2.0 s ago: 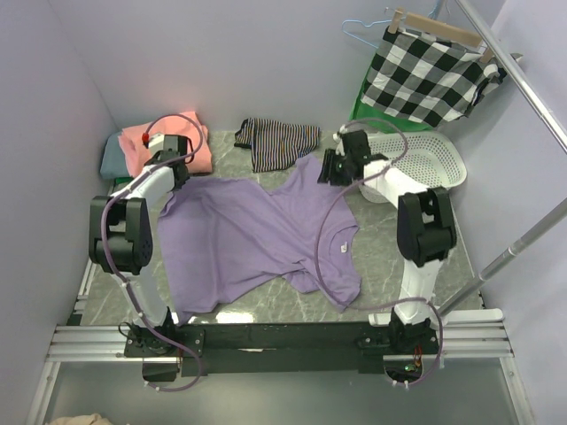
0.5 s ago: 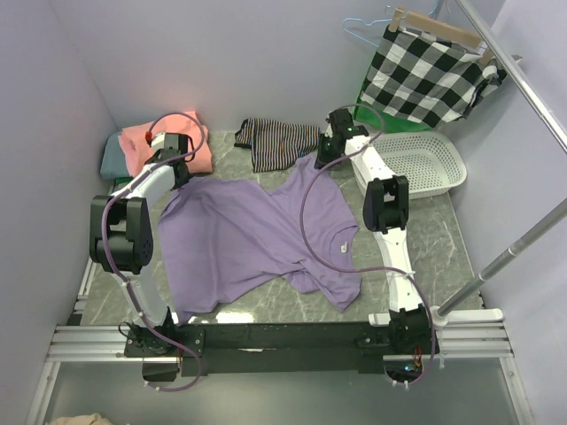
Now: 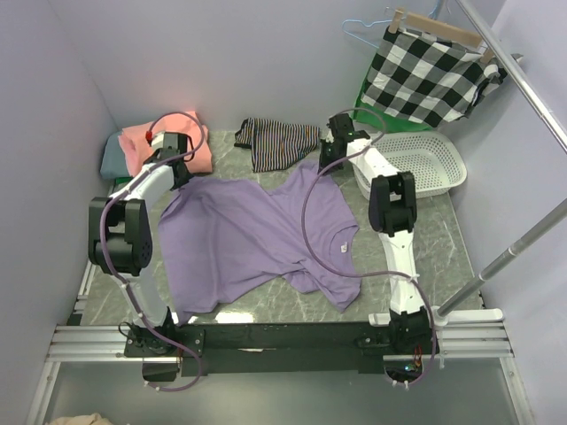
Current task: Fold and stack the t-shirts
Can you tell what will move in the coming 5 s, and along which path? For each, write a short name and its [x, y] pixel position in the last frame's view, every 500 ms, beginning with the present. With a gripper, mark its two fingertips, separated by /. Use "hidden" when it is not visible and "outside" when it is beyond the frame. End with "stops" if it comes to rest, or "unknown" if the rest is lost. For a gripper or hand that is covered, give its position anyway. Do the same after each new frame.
purple t-shirt: [252, 236] [260, 222] [260, 224] [259, 234] [259, 240] [259, 243] [257, 245] [259, 245] [259, 245] [259, 243] [257, 232]
robot's left gripper: [179, 183]/[179, 183] [173, 162]/[173, 162] [175, 168]/[175, 168] [176, 186]/[176, 186] [168, 211]/[168, 211] [159, 189]/[159, 189] [156, 211]/[164, 210] [159, 201]/[176, 197] [181, 212]/[195, 209] [175, 209]/[190, 207] [172, 196]/[186, 193]
robot's right gripper: [320, 171]/[320, 171] [347, 131]/[347, 131] [348, 137]/[348, 137] [334, 177]/[334, 177] [341, 218]/[341, 218] [357, 186]/[357, 186] [350, 214]/[353, 214] [338, 194]/[348, 196] [327, 209]/[331, 210] [330, 204]/[333, 205] [328, 179]/[333, 180]

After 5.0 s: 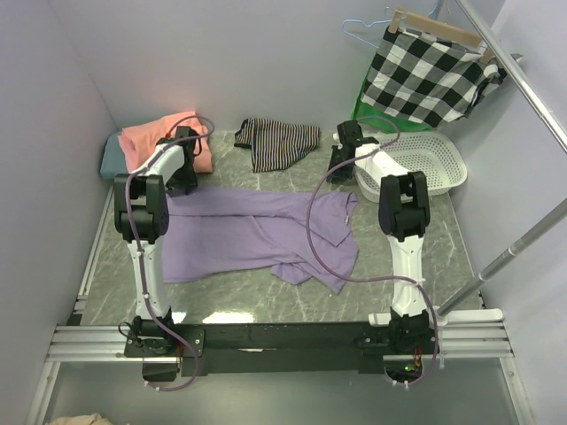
purple t-shirt: [257, 232] [257, 232] [257, 232] [257, 232] [257, 232] [259, 238] [264, 252] stops
robot's left gripper: [172, 196]/[186, 193] [174, 175]/[192, 169] [183, 236]/[201, 229] [183, 238]/[201, 230] [184, 240]/[202, 232] [186, 242]/[204, 235] [189, 244]/[207, 237] [190, 245]/[208, 238] [191, 226]/[210, 219] [179, 207]/[196, 199] [173, 211]/[190, 203]
robot's right gripper: [328, 179]/[333, 180] [325, 167]/[338, 169] [301, 264]/[312, 264] [288, 279]/[300, 277] [293, 276]/[302, 275] [323, 285]/[323, 285] [325, 321]/[338, 320] [331, 275]/[353, 278] [313, 208]/[330, 211] [319, 206]/[334, 208] [324, 204]/[337, 206]

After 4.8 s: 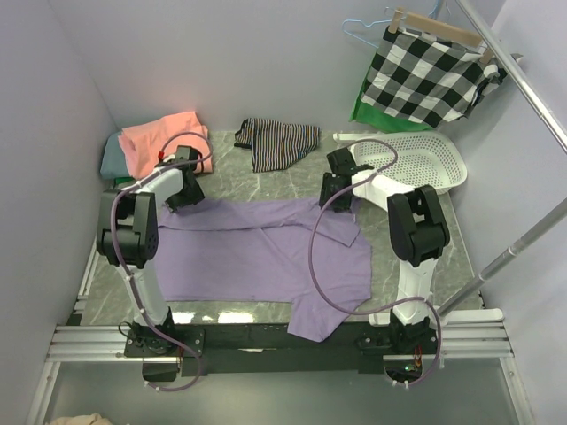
purple t-shirt: [265, 254] [263, 247] [263, 245] [263, 244] [263, 244] [263, 244] [263, 244] [263, 243] stops
robot's left gripper: [177, 211]/[193, 203] [162, 210]/[179, 201] [157, 200]/[175, 191] [164, 230]/[188, 216] [173, 253]/[197, 241] [177, 257]/[200, 245] [179, 262]/[202, 250] [178, 261]/[200, 248] [190, 279]/[211, 265] [194, 303]/[210, 281] [193, 293]/[193, 292]
robot's right gripper: [323, 207]/[336, 209] [323, 195]/[335, 198] [325, 188]/[343, 190] [332, 223]/[353, 224] [317, 281]/[338, 280] [312, 297]/[332, 294] [317, 302]/[328, 299] [326, 294]/[326, 294] [328, 281]/[328, 281] [333, 267]/[333, 267] [334, 266]/[334, 266]

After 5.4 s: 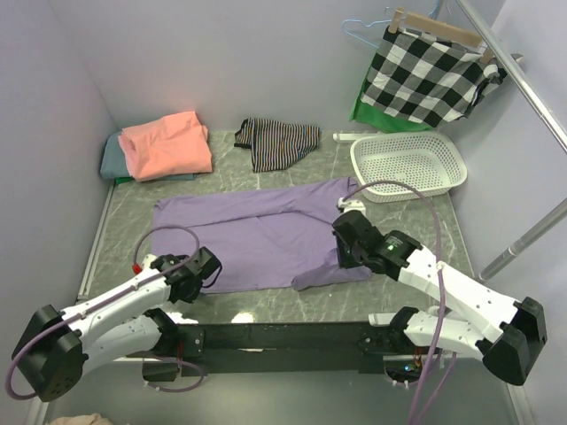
purple t-shirt: [262, 238] [262, 234] [263, 230] stops
robot's left gripper: [193, 288]/[193, 288] [192, 273]/[193, 272] [188, 256]/[189, 255] [189, 239]/[190, 239] [182, 239]/[187, 235] [188, 265]/[200, 254] [185, 267]/[201, 245] [182, 270]/[193, 251] [183, 266]/[189, 254] [184, 265]/[185, 262] [183, 264]/[183, 264]
robot's right gripper: [341, 256]/[341, 256] [354, 237]/[354, 237] [354, 219]/[354, 219] [352, 210]/[352, 210] [338, 207]/[367, 208] [304, 208]/[332, 205] [308, 209]/[336, 205] [308, 211]/[336, 206] stops

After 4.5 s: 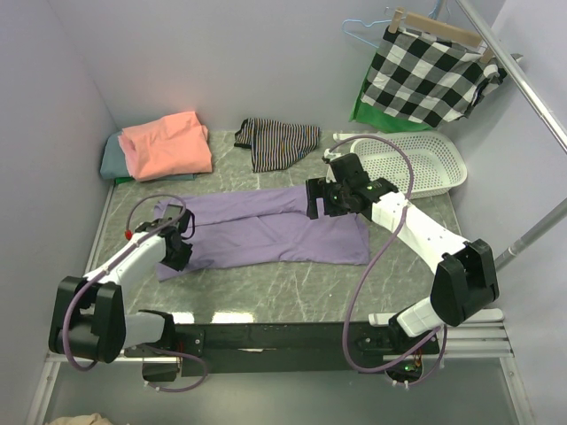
robot's left gripper: [184, 265]/[185, 262] [183, 262]/[183, 262] [175, 262]/[184, 247] [181, 264]/[187, 254] [186, 261]/[186, 261] [179, 244]/[179, 244] [179, 231]/[182, 229] [169, 240]/[189, 229] [172, 260]/[185, 241] [171, 259]/[177, 239] [172, 249]/[172, 248]
robot's right gripper: [308, 213]/[336, 209] [308, 214]/[336, 209] [308, 214]/[336, 209] [308, 215]/[336, 210] [308, 215]/[336, 210] [308, 216]/[336, 211] [308, 217]/[335, 213] [307, 219]/[334, 214] [306, 220]/[332, 215] [305, 221]/[331, 216] [305, 224]/[331, 219]

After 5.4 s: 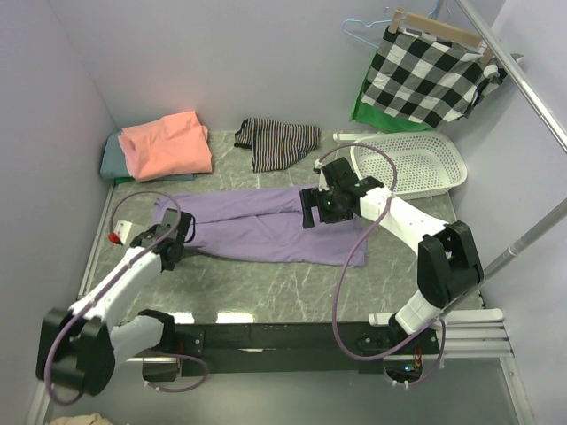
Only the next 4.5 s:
purple t-shirt: [265, 225] [262, 226] [261, 227] [261, 227] [265, 225] [270, 224] [270, 224] [272, 224] [282, 232] [285, 247]
robot's left gripper: [165, 247]/[165, 247] [161, 257]/[161, 256] [172, 238]/[175, 235] [178, 253]/[182, 249] [168, 252]/[173, 247] [169, 243]/[175, 238] [190, 200]/[209, 188] [202, 220]/[218, 210] [243, 264]/[261, 257] [268, 298]/[287, 295]
robot's right gripper: [305, 226]/[331, 221] [304, 226]/[330, 221] [304, 227]/[330, 221] [306, 227]/[333, 223] [316, 229]/[342, 229] [325, 221]/[352, 222] [319, 201]/[345, 203] [310, 204]/[335, 207] [292, 196]/[317, 195] [255, 209]/[276, 200]

